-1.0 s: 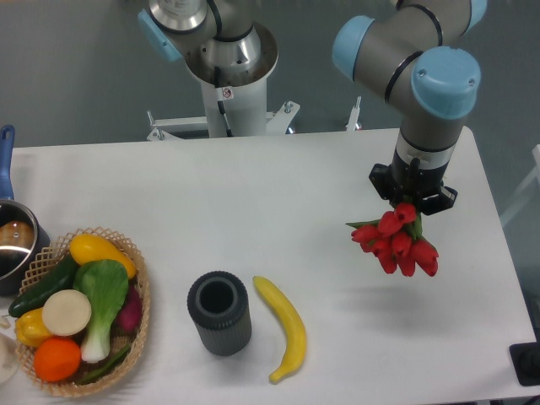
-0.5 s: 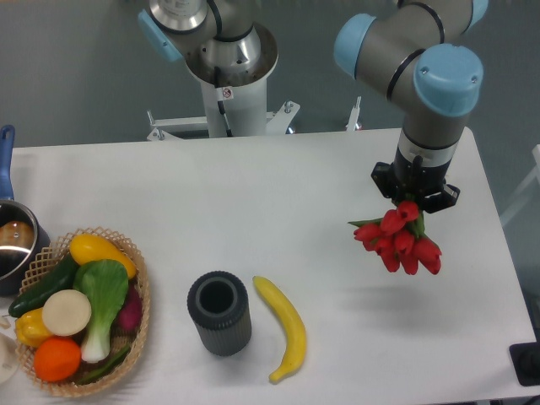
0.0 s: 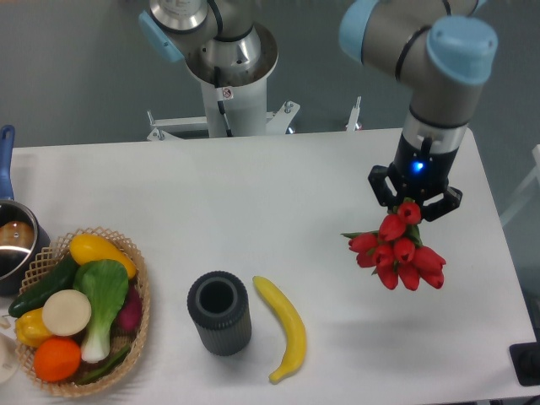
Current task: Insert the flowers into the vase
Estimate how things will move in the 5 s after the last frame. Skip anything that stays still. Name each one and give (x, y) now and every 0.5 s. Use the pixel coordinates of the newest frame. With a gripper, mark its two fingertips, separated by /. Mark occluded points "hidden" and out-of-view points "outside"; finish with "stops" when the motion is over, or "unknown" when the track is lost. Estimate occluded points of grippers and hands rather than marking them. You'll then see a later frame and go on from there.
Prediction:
red tulip bouquet: (398, 247) (366, 241) (309, 230) (259, 233) (231, 255) (204, 278) (211, 298) (214, 312) (206, 312) (197, 291) (198, 272)
gripper: (404, 229)/(404, 228) (369, 240)/(363, 238) (311, 237)/(299, 230) (244, 247)/(231, 237) (215, 269)/(203, 259) (213, 288)/(200, 275) (225, 308)/(213, 297) (225, 315)/(212, 303) (219, 317)/(203, 301) (227, 315)/(190, 279) (244, 291)/(200, 256)

